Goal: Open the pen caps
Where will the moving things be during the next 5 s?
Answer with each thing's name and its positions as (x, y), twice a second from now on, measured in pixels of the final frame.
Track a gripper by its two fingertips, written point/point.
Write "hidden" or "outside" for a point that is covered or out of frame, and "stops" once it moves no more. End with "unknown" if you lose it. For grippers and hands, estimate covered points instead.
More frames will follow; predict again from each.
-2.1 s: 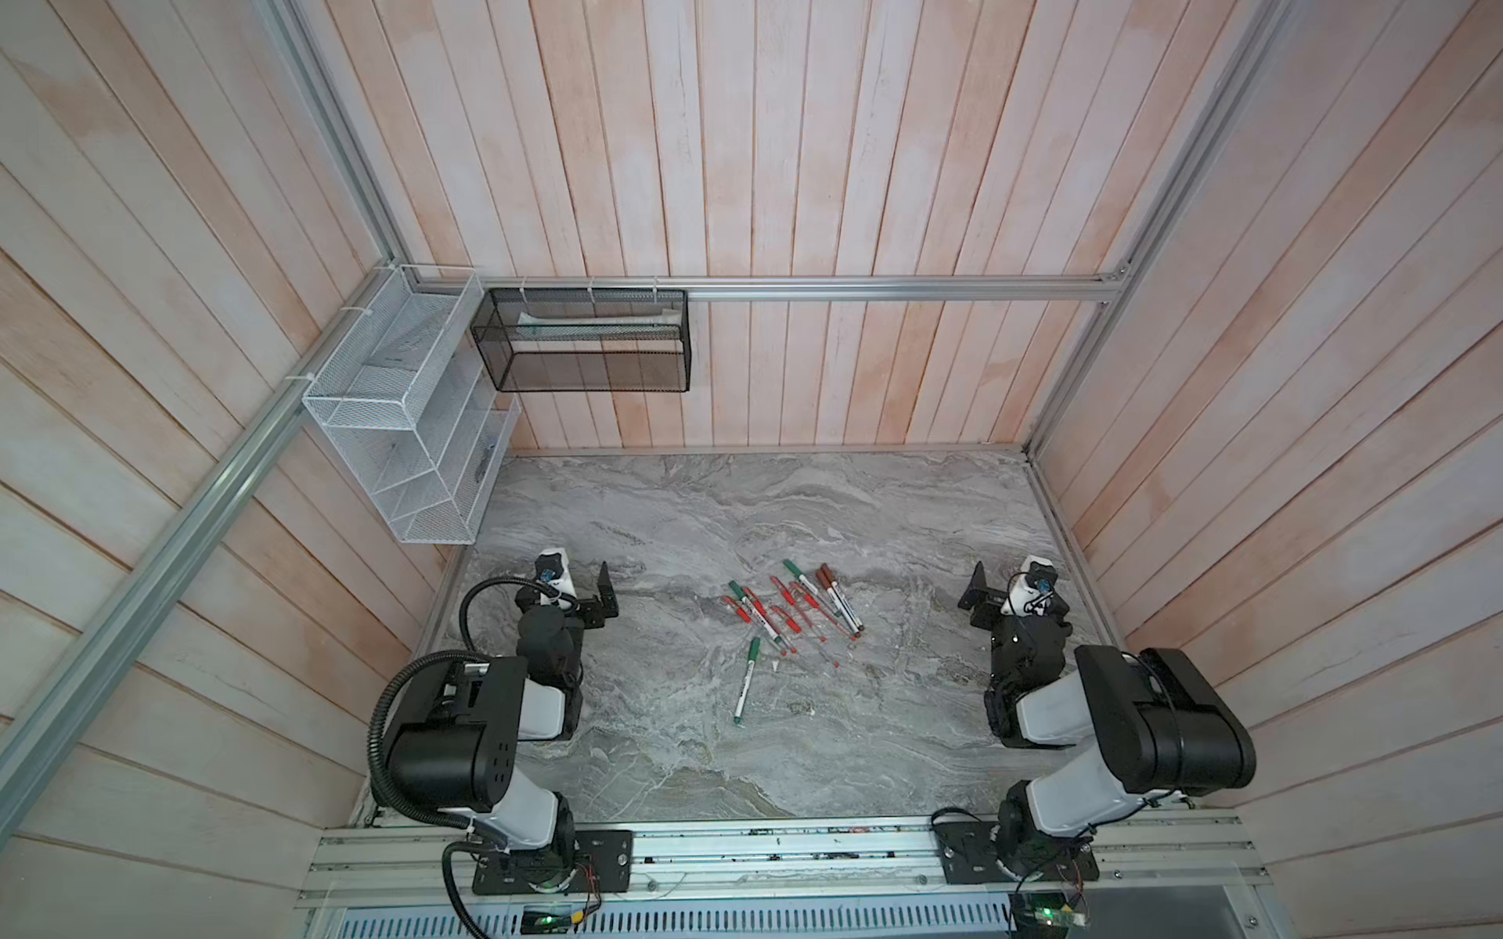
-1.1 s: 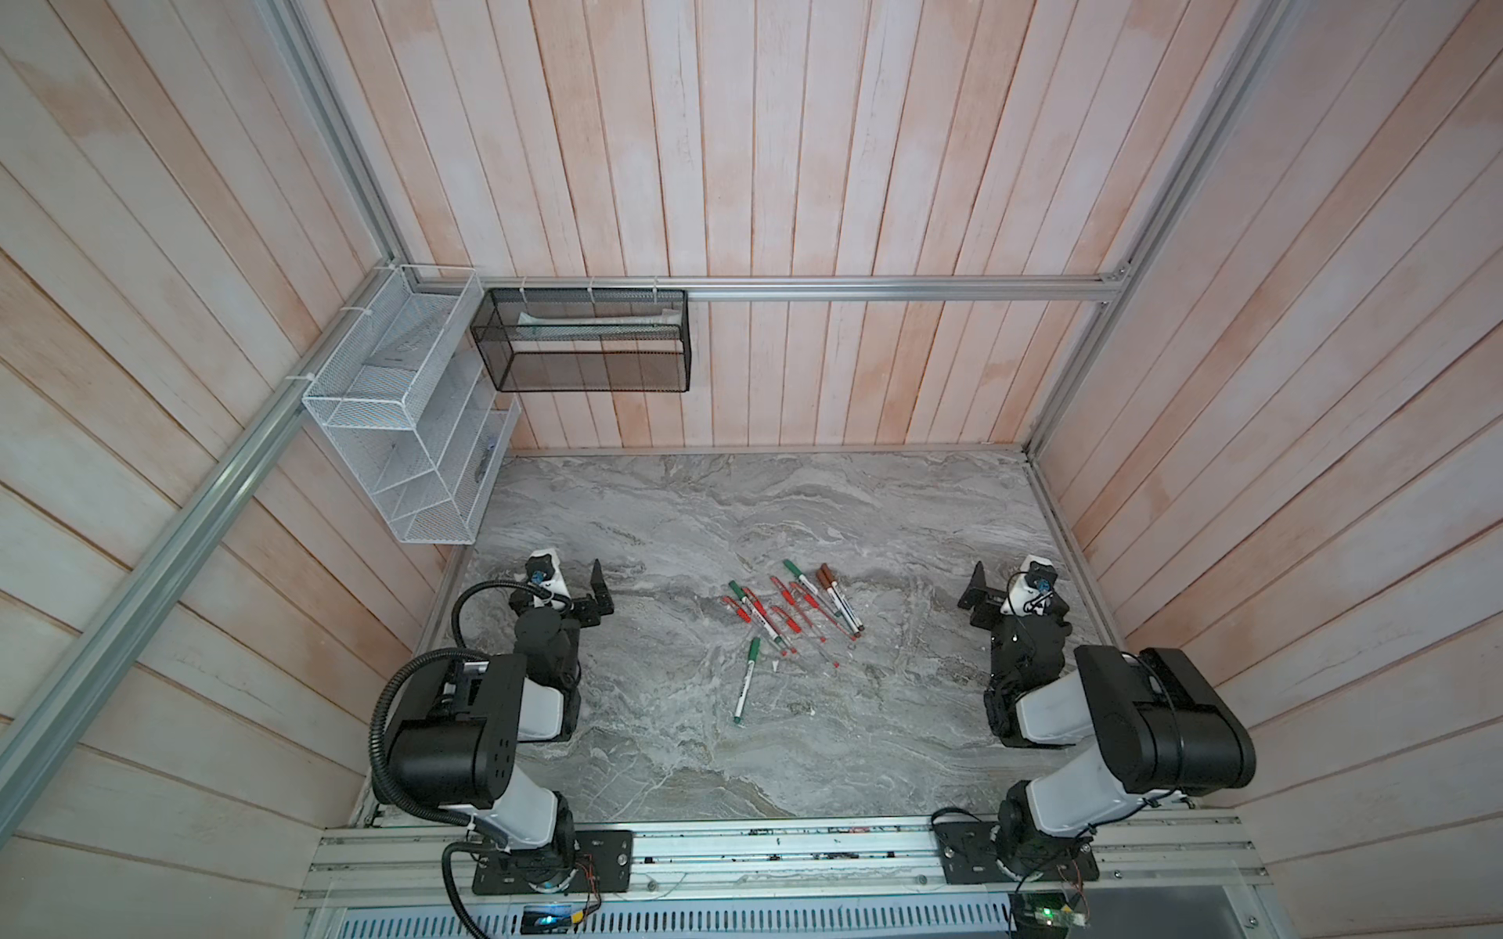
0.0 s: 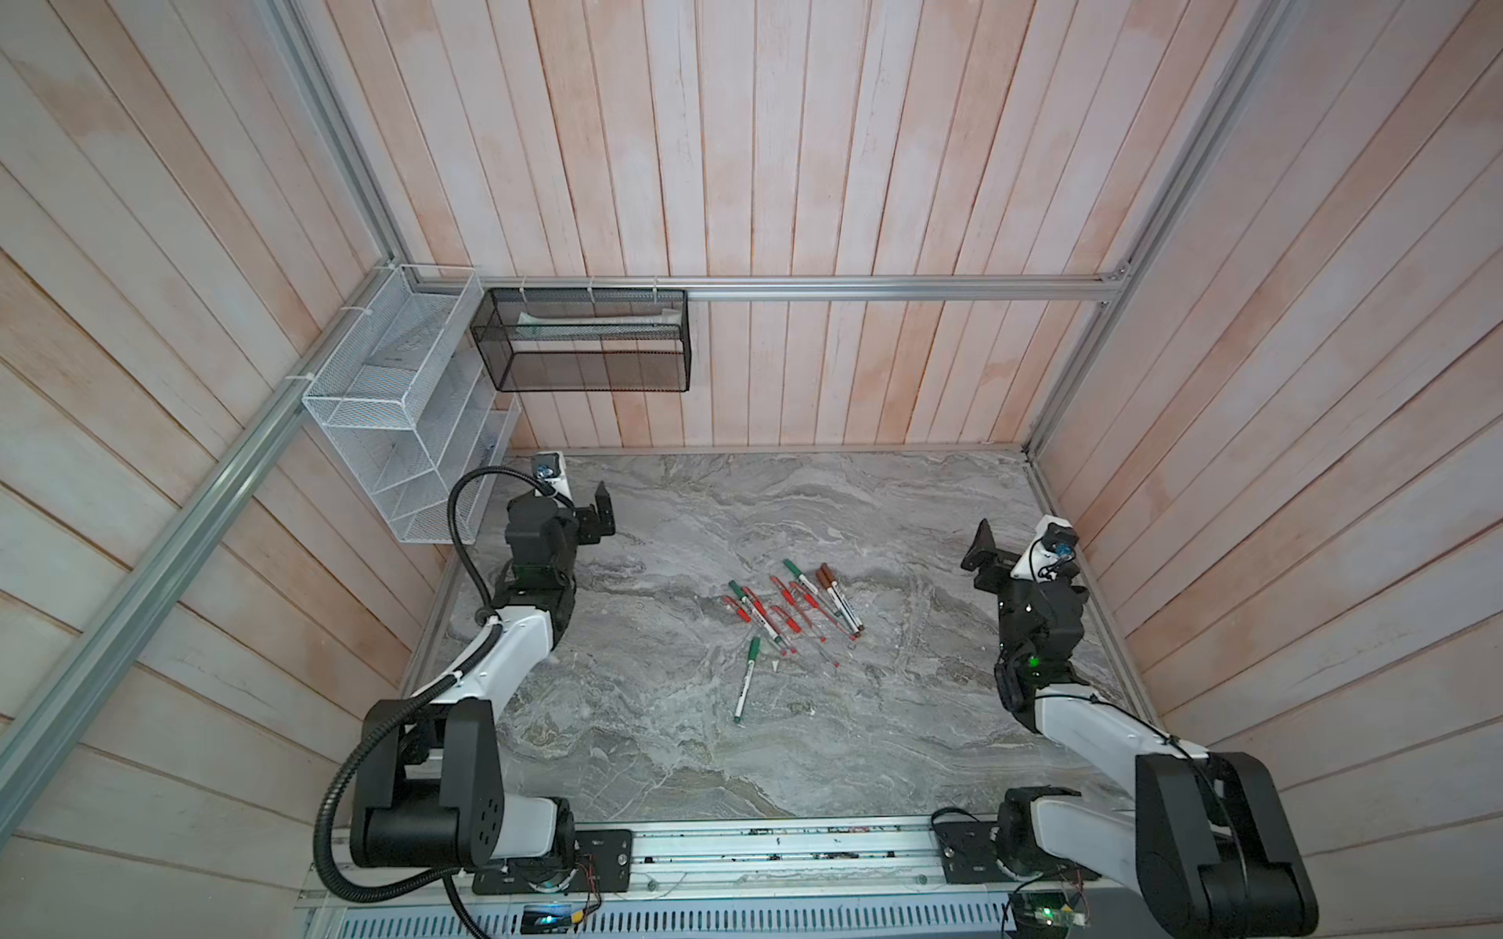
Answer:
white marker body: (744, 683) (744, 683) (744, 683) (744, 683) (747, 685) (751, 688) (742, 697) (746, 621) (748, 528) (726, 556) (726, 564)
green marker cap: (754, 648) (754, 648) (754, 648) hidden hidden hidden hidden (765, 582) (757, 483) (730, 512) (730, 522)
robot's left gripper: (541, 491)/(601, 487) (600, 507)/(658, 516) (697, 585)/(746, 604) (732, 638)/(762, 649) (750, 672)/(775, 686) (747, 682)/(762, 690) (746, 694)/(749, 696) (738, 597)/(742, 599) (745, 530)/(747, 532) (726, 555)/(727, 556) (726, 563)/(727, 565)
robot's right gripper: (984, 523)/(1044, 539) (933, 524)/(986, 537) (948, 549)/(995, 565) (944, 575)/(979, 589) (945, 578)/(978, 592) (945, 580)/(978, 593) (940, 571)/(973, 584) (895, 520)/(922, 532) (866, 480)/(882, 486) (777, 509)/(785, 512) (738, 506)/(741, 507)

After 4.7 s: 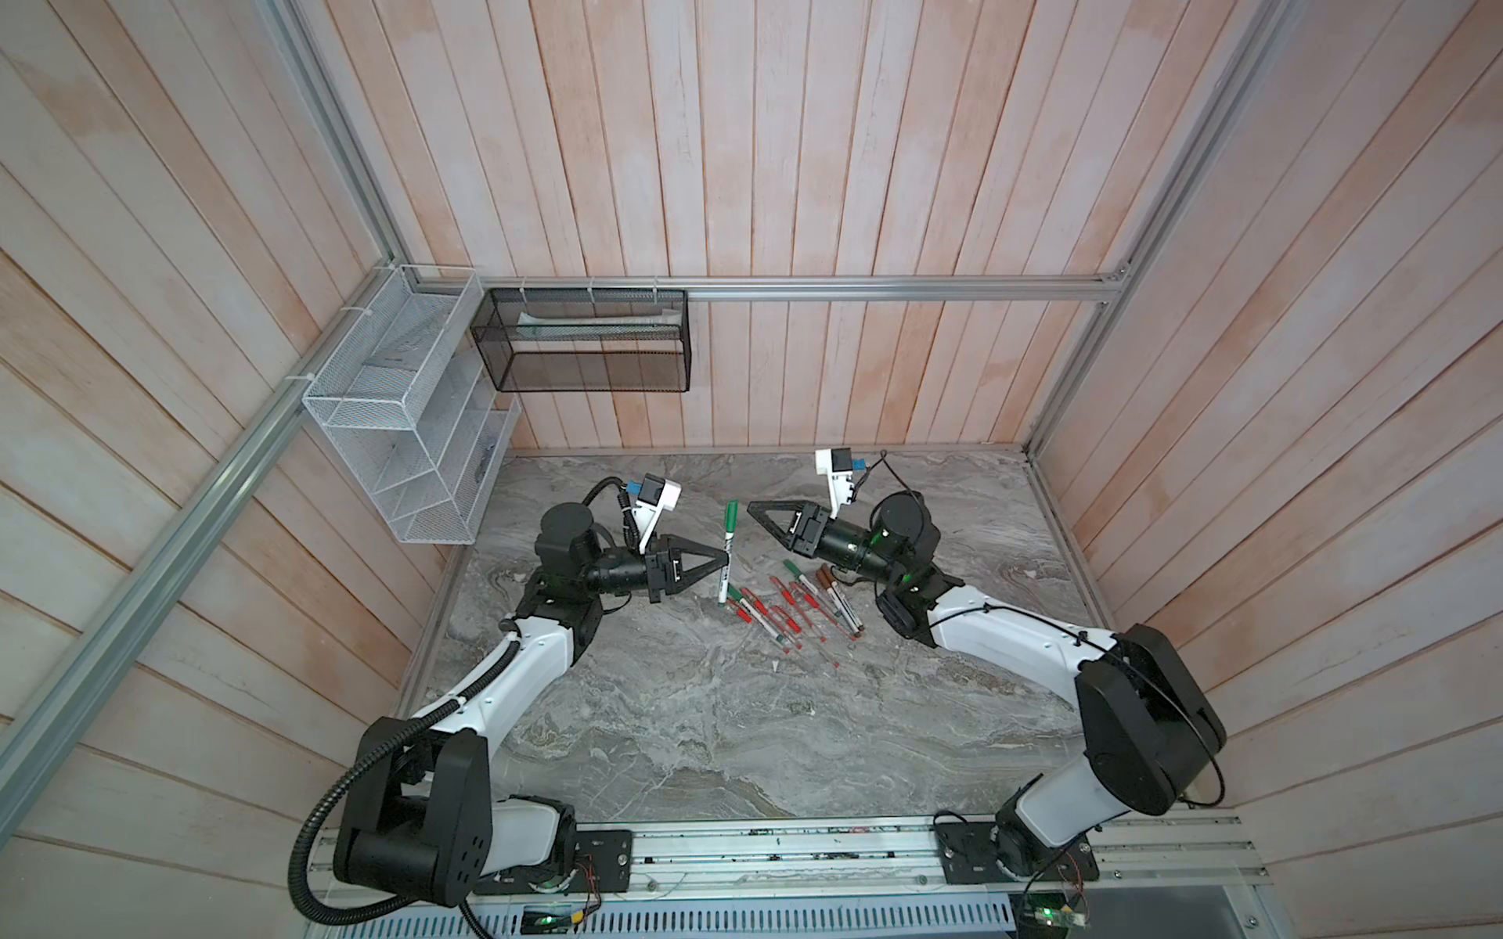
white marker body: (726, 559) (726, 568) (724, 566) (722, 565) (724, 563) (737, 577) (689, 559) (625, 528) (618, 550) (618, 564) (620, 568)
green marker cap: (730, 516) (730, 526) (729, 525) (727, 524) (729, 523) (797, 464) (867, 460) (923, 486) (938, 523) (944, 542) (944, 545)
robot's left gripper: (727, 557)/(727, 558) (726, 564)/(727, 566) (725, 563)/(726, 565) (726, 560)/(728, 563) (730, 563)/(731, 565) (747, 586)/(748, 587) (705, 546)/(707, 547) (628, 532)/(631, 532) (624, 552)/(628, 552) (623, 569)/(626, 568) (616, 568)/(626, 566)
robot's right gripper: (750, 507)/(756, 509) (729, 509)/(731, 510) (724, 513)/(725, 513) (723, 513)/(724, 513) (724, 508)/(725, 508) (808, 434)/(808, 435) (846, 427)/(847, 428) (926, 468)/(930, 470) (944, 514)/(948, 515) (949, 523)/(953, 525) (949, 525)/(953, 527)

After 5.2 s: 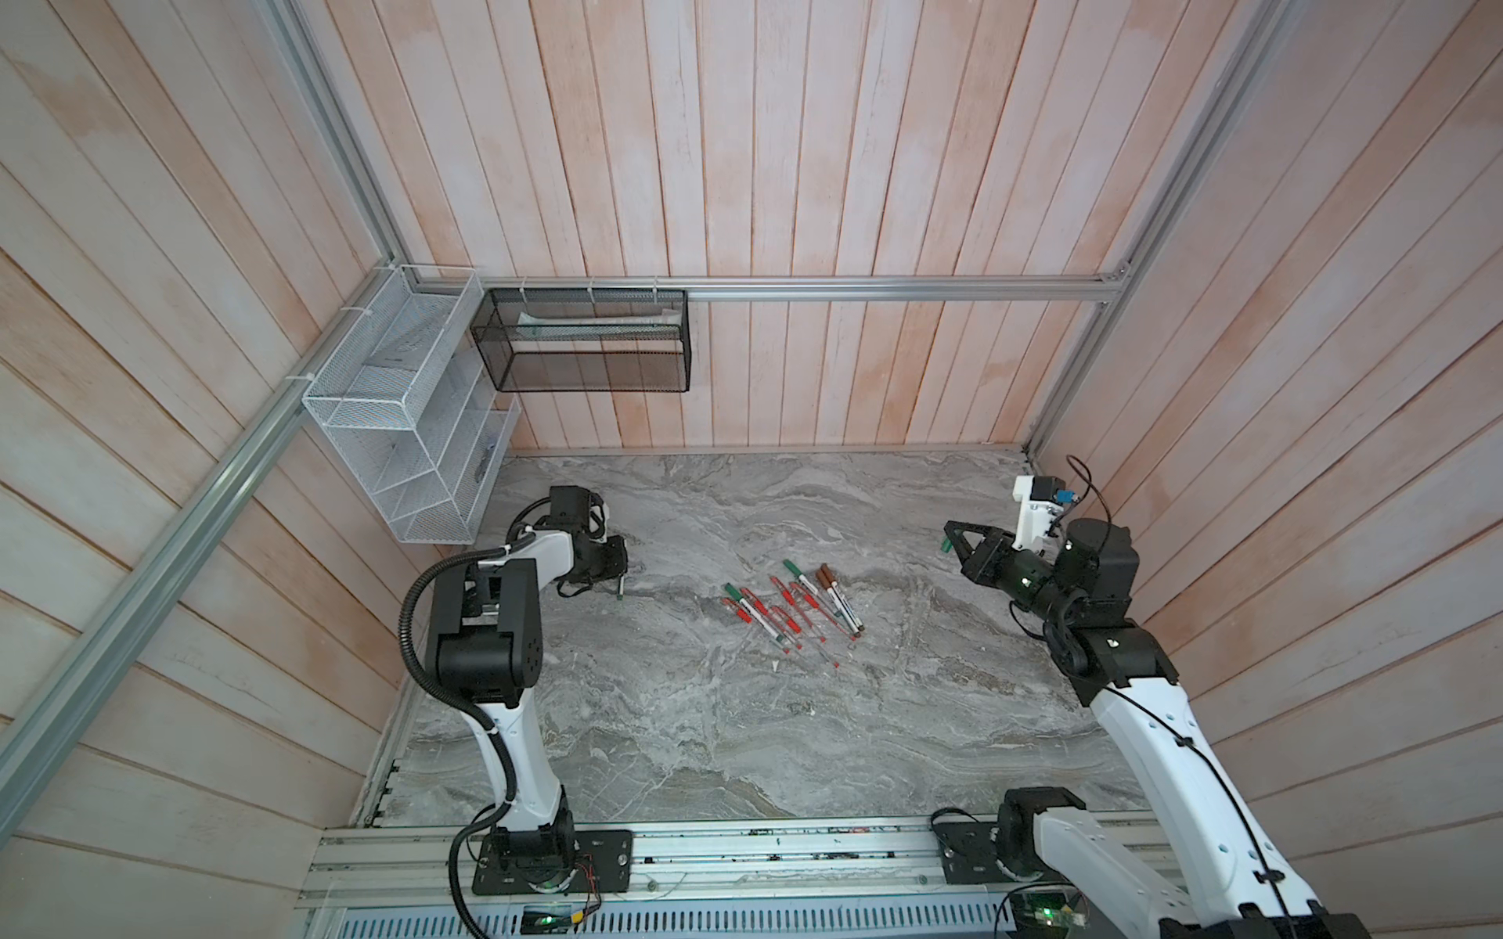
green marker cap: (944, 545) (939, 547) (926, 562) (931, 576) stops
robot's left gripper: (614, 568)/(626, 565) (604, 542)/(633, 538) (581, 545)/(633, 548) (572, 539)/(624, 541) (569, 537)/(621, 538) (603, 551)/(647, 538) (690, 602)/(736, 601) (702, 605)/(750, 615) (711, 605)/(753, 617) (697, 608)/(723, 615) (702, 608)/(718, 614)
robot's right gripper: (949, 525)/(954, 526) (940, 529)/(945, 530) (927, 545)/(932, 547) (929, 569)/(933, 571) (929, 569)/(941, 573) (940, 539)/(958, 543) (966, 555)/(1001, 560) (990, 583)/(1055, 592) stops

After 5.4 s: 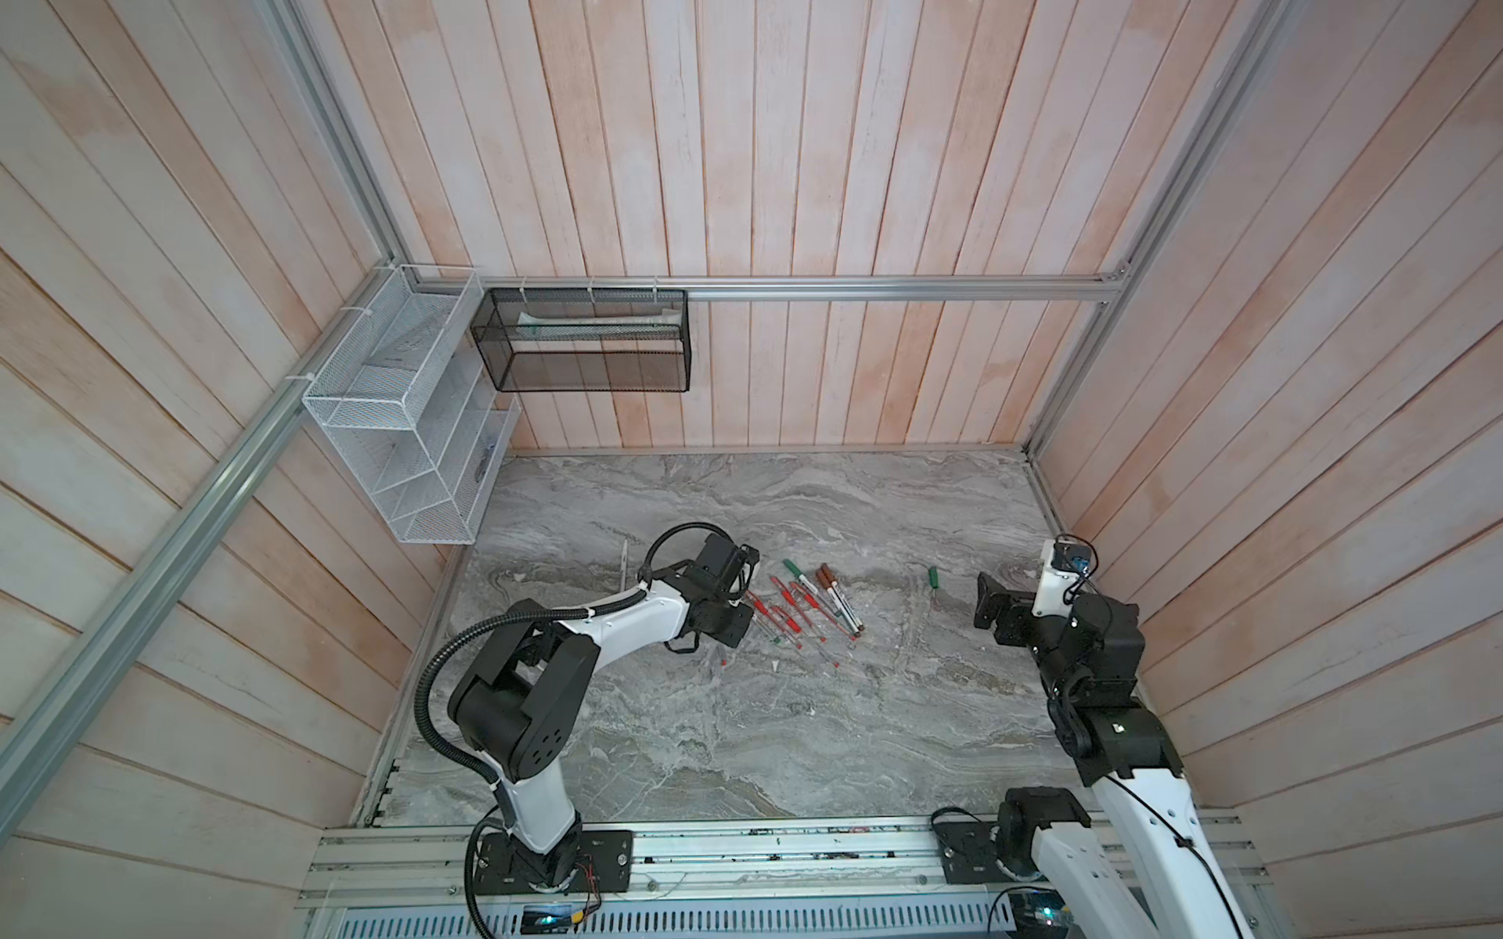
red gel pen body: (735, 629) (723, 628) (713, 625) (718, 608) (728, 582) (721, 576) stops
red pen cap: hidden hidden hidden (741, 574) (751, 547) (741, 540) (738, 539) (733, 542) (733, 542) (735, 540) (814, 478)
robot's left gripper: (722, 616)/(743, 626) (709, 628)/(730, 638) (709, 628)/(712, 629) (717, 606)/(720, 607) (724, 580)/(726, 581) stops
robot's right gripper: (983, 575)/(1049, 582) (985, 575)/(1051, 582) (985, 575)/(1051, 582) (975, 576)/(1028, 582) (850, 538)/(880, 542) (767, 515)/(783, 525) (734, 521)/(745, 528) (724, 532)/(730, 536) (724, 533)/(726, 534) (727, 528)/(729, 530) (808, 468)/(810, 470)

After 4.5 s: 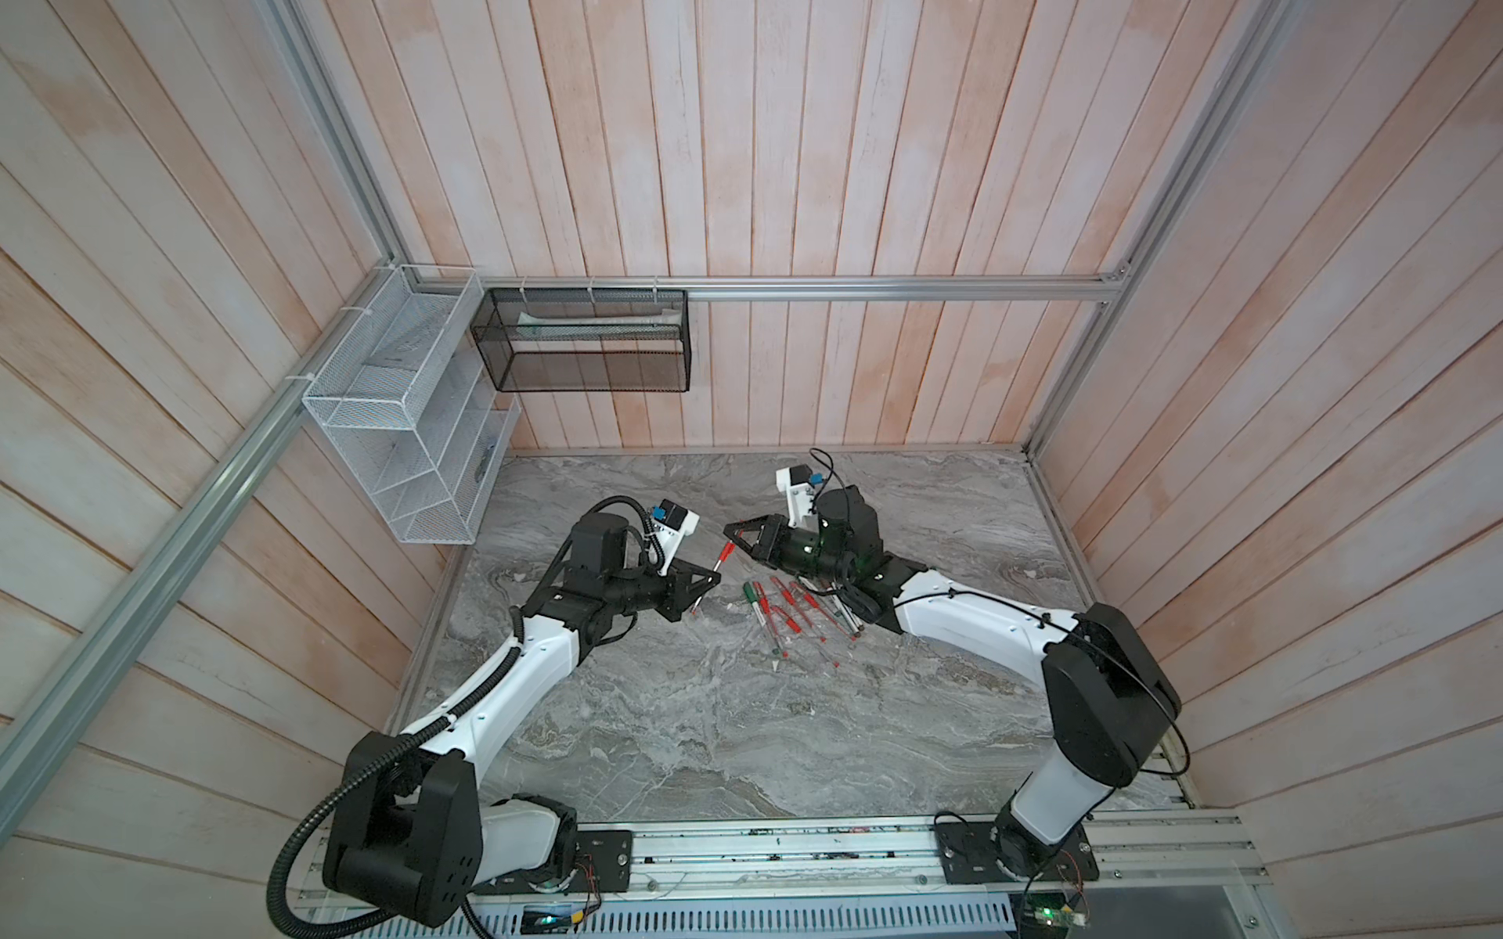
red gel pen body: (712, 573) (712, 582) (693, 558) (685, 554) (683, 566) (681, 577) (690, 579) stops
red pen cap: (735, 540) (814, 478) (846, 491) (868, 510) (886, 529) (904, 549) (911, 542) (917, 534) (899, 533) hidden (892, 563)
robot's left gripper: (715, 577)/(718, 579) (715, 582)/(718, 584) (705, 576)/(708, 577) (668, 558)/(672, 557) (660, 579)/(664, 578) (673, 586)/(677, 585) (679, 584)/(686, 582) (673, 582)/(684, 578) (661, 573)/(684, 566) (629, 555)/(675, 555) (600, 543)/(648, 543)
robot's right gripper: (727, 528)/(729, 530) (808, 468)/(810, 470) (836, 465)/(838, 467) (885, 514)/(888, 516) (901, 533)/(904, 534) (904, 535)/(907, 537) (911, 538)/(914, 539) (917, 526)/(920, 528) (895, 521)/(899, 522) (886, 550)/(891, 551) (886, 560)/(890, 560)

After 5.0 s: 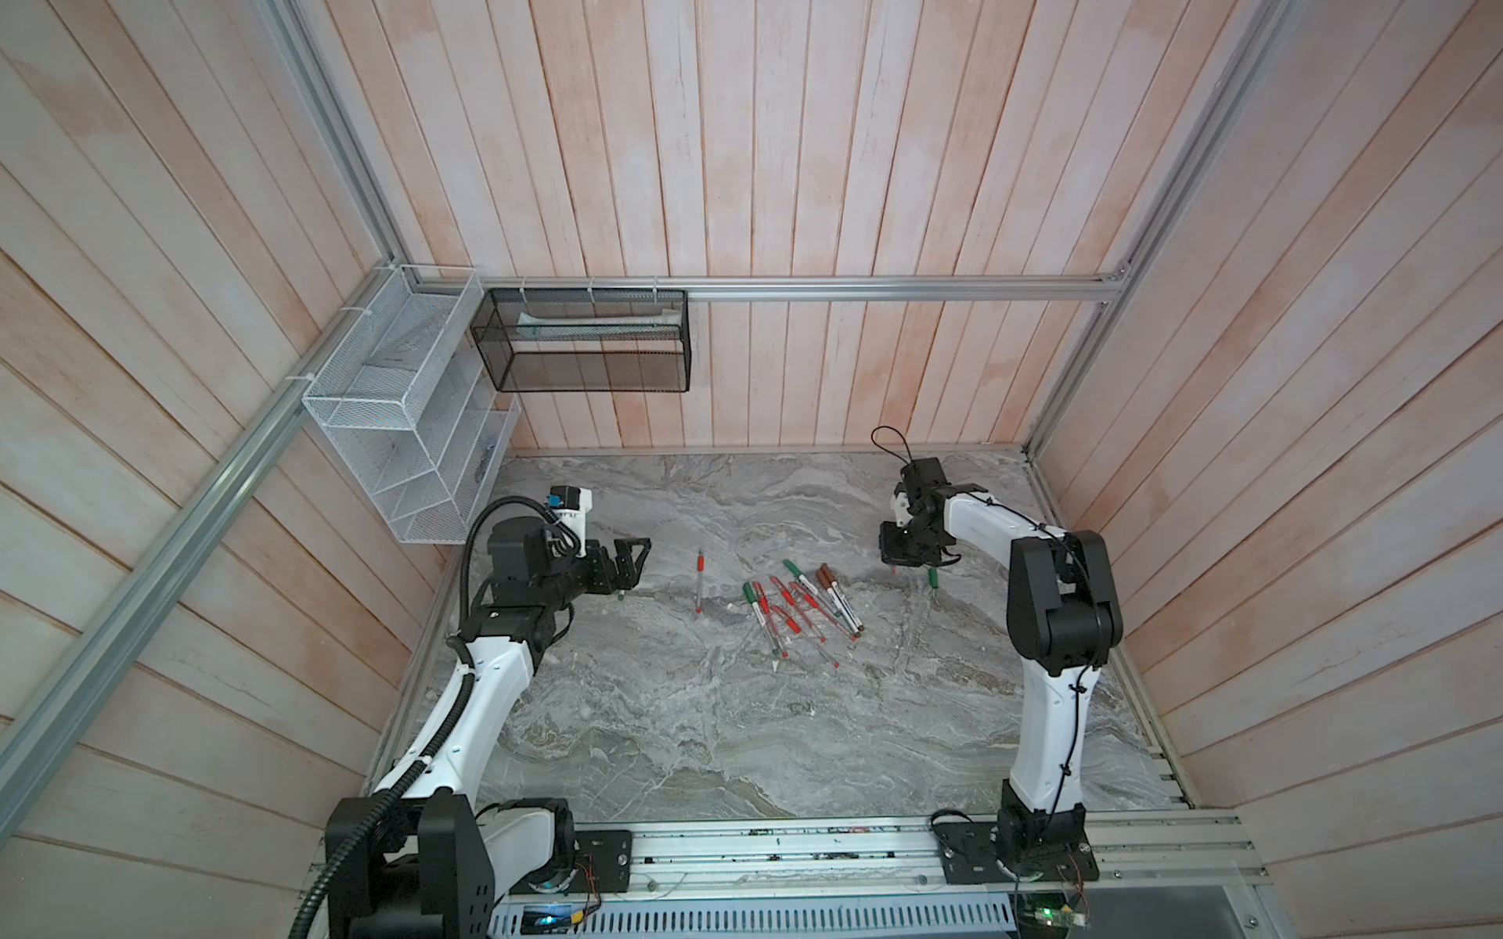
white marker with green cap: (761, 617) (761, 617) (761, 617) (761, 617) (761, 617) (761, 617) (742, 619) (739, 620) (742, 607) (744, 590) (746, 559)
robot's left gripper: (600, 543)/(648, 543) (603, 544)/(649, 544) (650, 564)/(691, 567) (715, 593)/(756, 607) (726, 605)/(768, 619) (730, 610)/(772, 625) (723, 620)/(750, 630) (729, 621)/(746, 627) (735, 622)/(739, 623) (740, 606)/(744, 607) (752, 569)/(755, 571)
robot's right gripper: (886, 560)/(890, 560) (883, 560)/(896, 561) (899, 534)/(914, 536) (976, 554)/(1012, 560) (985, 585)/(1053, 588) (982, 593)/(1052, 592) (981, 594)/(1050, 592) (981, 594)/(1051, 592) (981, 594)/(1051, 592) (978, 593)/(1047, 591) (908, 557)/(954, 557)

